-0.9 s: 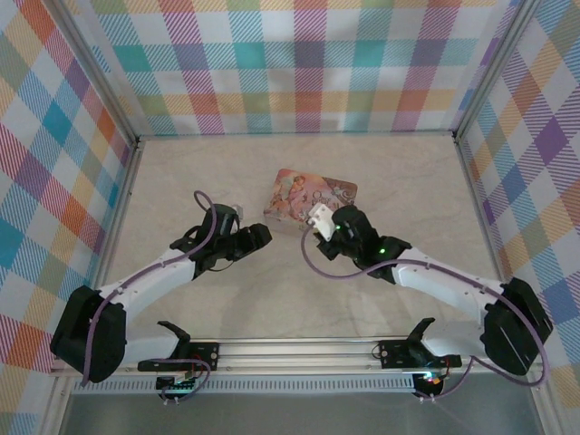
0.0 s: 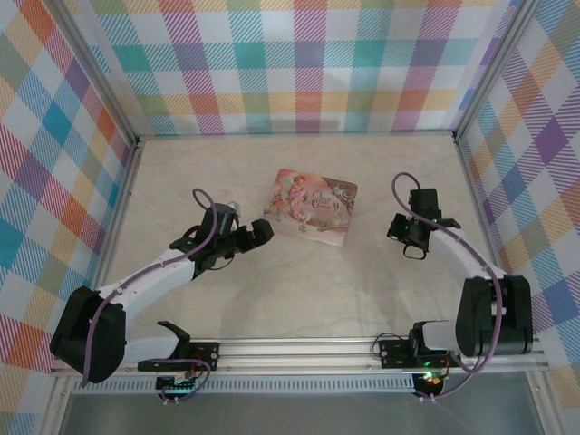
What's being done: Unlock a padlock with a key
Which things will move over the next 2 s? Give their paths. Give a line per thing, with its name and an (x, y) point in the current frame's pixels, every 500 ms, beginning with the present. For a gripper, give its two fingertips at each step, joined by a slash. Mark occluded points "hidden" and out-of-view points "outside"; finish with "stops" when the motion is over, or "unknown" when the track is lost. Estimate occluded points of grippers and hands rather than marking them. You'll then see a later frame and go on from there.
robot's left gripper: (243, 239)/(269, 230) (250, 235)/(275, 227) (244, 236)/(269, 227) (189, 221)/(221, 211) (165, 220)/(196, 211)
robot's right gripper: (400, 229)/(401, 229) (392, 230)/(393, 231) (390, 211)/(417, 227) (412, 213)/(442, 228) (409, 208)/(440, 219)

